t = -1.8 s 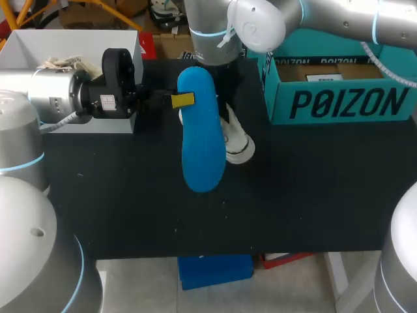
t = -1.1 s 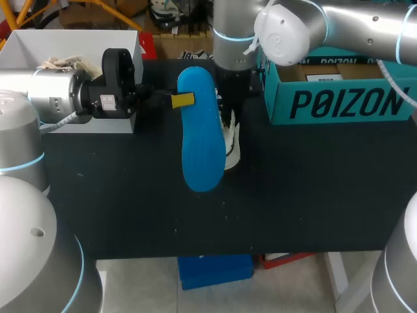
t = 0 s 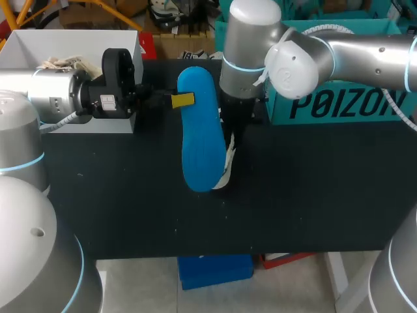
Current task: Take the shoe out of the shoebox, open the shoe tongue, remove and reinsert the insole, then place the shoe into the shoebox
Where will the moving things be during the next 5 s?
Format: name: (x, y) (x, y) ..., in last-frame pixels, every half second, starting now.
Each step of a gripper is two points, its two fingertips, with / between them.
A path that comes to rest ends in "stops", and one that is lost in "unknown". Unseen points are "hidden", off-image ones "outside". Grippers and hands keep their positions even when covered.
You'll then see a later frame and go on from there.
robot's right gripper: (230, 150)/(230, 150) (228, 154)/(237, 154) (221, 144)/(251, 143) (228, 135)/(260, 132) (241, 126)/(272, 127) (242, 122)/(268, 130) (244, 118)/(266, 132) (241, 123)/(259, 135) (241, 116)/(258, 130) (249, 114)/(255, 130) (244, 122)/(247, 139)

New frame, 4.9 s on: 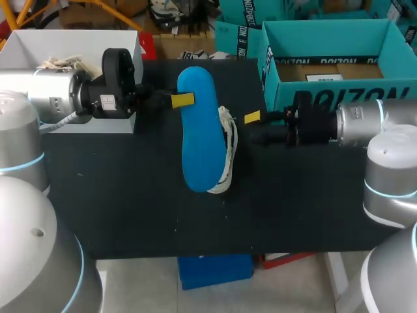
white and blue insole: (202, 130) (201, 127) (200, 124) (200, 124) (200, 128) (201, 132) (214, 148) (214, 162) (200, 175) (195, 180) (201, 188)
robot's left gripper: (196, 93)/(195, 94) (196, 93)/(195, 94) (201, 95)/(200, 96) (202, 112)/(201, 114) (206, 120)/(205, 122) (205, 123)/(205, 126) (213, 133)/(212, 136) (222, 173)/(221, 175) (204, 198)/(203, 200) (200, 198)/(200, 200) (206, 207)/(206, 209)
robot's right gripper: (245, 120)/(249, 137) (242, 130)/(246, 147) stops

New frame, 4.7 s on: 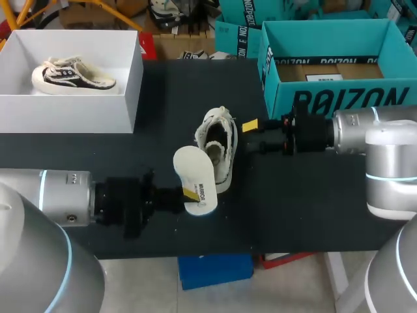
white and blue insole: (196, 180) (203, 194) (206, 181) (208, 169) (210, 158) stops
robot's left gripper: (202, 196)/(201, 198) (210, 217)/(209, 218) (206, 208)/(205, 208) (209, 186)/(208, 187) (216, 184)/(215, 184) (216, 184)/(215, 184) (216, 184)/(215, 184) (216, 184)/(215, 184) (216, 184)/(215, 184) (215, 183)/(212, 186) (202, 160)/(184, 177)
robot's right gripper: (242, 129)/(246, 146) (242, 129)/(246, 146) (243, 129)/(246, 146) (243, 129)/(246, 146) (243, 129)/(246, 146) (231, 136)/(234, 153) (218, 140)/(222, 156) (213, 141)/(216, 153) (213, 147)/(213, 148) stops

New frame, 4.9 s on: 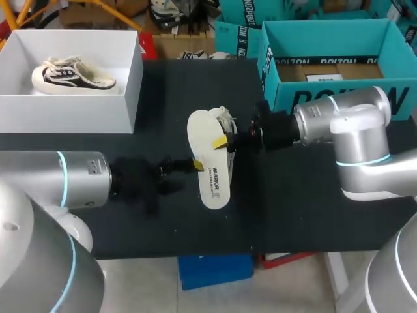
robot's left gripper: (206, 167)/(191, 182) (192, 155)/(166, 172) (205, 147)/(171, 160) (224, 151)/(185, 158) (228, 154)/(186, 157) (238, 160)/(198, 165) (235, 161)/(196, 164) (229, 136)/(191, 139) (222, 103)/(186, 107) (221, 89)/(187, 94) (220, 84)/(186, 89)

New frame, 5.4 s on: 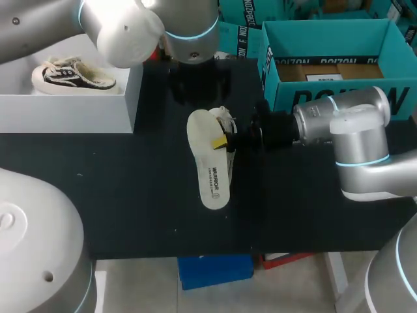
robot's left gripper: (223, 94)/(189, 100) (226, 109)/(191, 114) (231, 130)/(194, 135) (235, 153)/(196, 159) (234, 162)/(196, 170) (220, 157)/(185, 169) (199, 157)/(169, 173) (186, 153)/(163, 173) (175, 150)/(163, 173) (172, 153)/(166, 175) (175, 149)/(171, 173)

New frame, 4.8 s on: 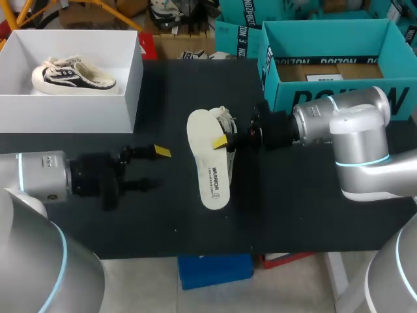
white and blue insole: (210, 158) (210, 158) (210, 158) (210, 158) (210, 158) (210, 158) (210, 159) (204, 165) (188, 173) (172, 178) (162, 181)
robot's left gripper: (172, 153)/(166, 176) (178, 146)/(175, 169) (178, 141)/(180, 165) (191, 138)/(192, 162) (197, 135)/(197, 158) (202, 140)/(202, 151) (204, 144)/(204, 145) (201, 148)/(200, 150) (184, 158)/(184, 159) (168, 162)/(167, 163) (160, 164)/(159, 165)
robot's right gripper: (213, 147)/(213, 148) (213, 147)/(213, 148) (213, 147)/(213, 148) (213, 147)/(213, 148) (213, 147)/(213, 148) (213, 147)/(213, 148) (213, 147)/(213, 148) (215, 141)/(219, 151) (227, 135)/(238, 153) (236, 131)/(253, 150) (235, 134)/(258, 151)

